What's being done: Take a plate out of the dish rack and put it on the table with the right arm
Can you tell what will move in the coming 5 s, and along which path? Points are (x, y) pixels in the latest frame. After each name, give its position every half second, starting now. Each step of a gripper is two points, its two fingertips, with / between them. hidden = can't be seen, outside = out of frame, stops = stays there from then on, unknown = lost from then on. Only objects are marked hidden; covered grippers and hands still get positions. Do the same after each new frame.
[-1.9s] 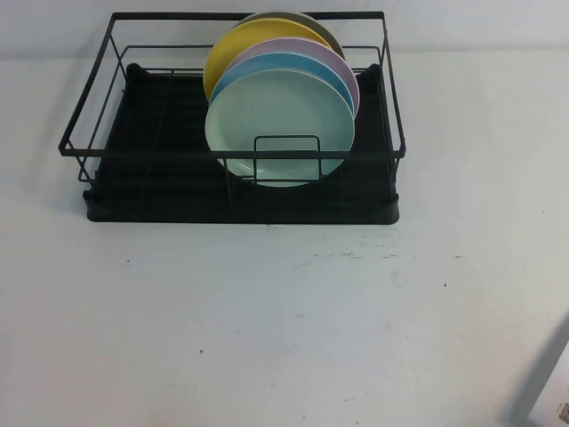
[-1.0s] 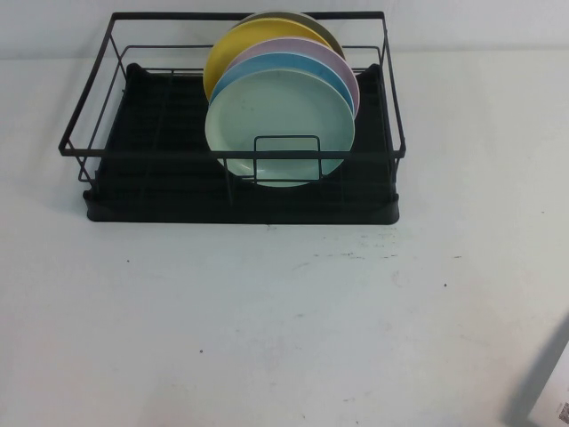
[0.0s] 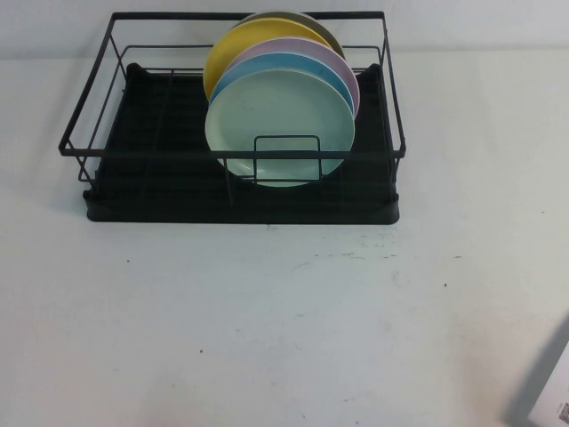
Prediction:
mint green plate: (280, 127) (280, 127) (280, 127) (280, 127) (280, 127) (278, 127) (277, 126) (276, 125) (270, 108) (263, 90) (278, 225)
robot's right gripper: outside outside (437, 146)/(437, 146) (335, 107)/(344, 98) (311, 96)/(323, 80) (310, 96)/(322, 80) (316, 94)/(328, 78) (316, 100)/(323, 92) (310, 62)/(315, 57) (325, 25)/(331, 20) (346, 217)/(352, 217)

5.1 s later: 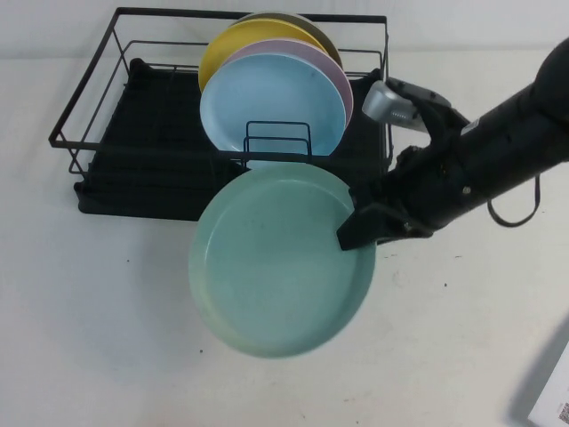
mint green plate: (283, 260) (280, 294) (284, 290) (296, 295) stops
robot's right gripper: (344, 238)/(350, 238) (336, 283)/(341, 284) (341, 282)/(348, 284) (345, 285)/(375, 288) (376, 254)/(388, 252) (485, 238)/(485, 238) (537, 274)/(537, 274) outside outside outside outside

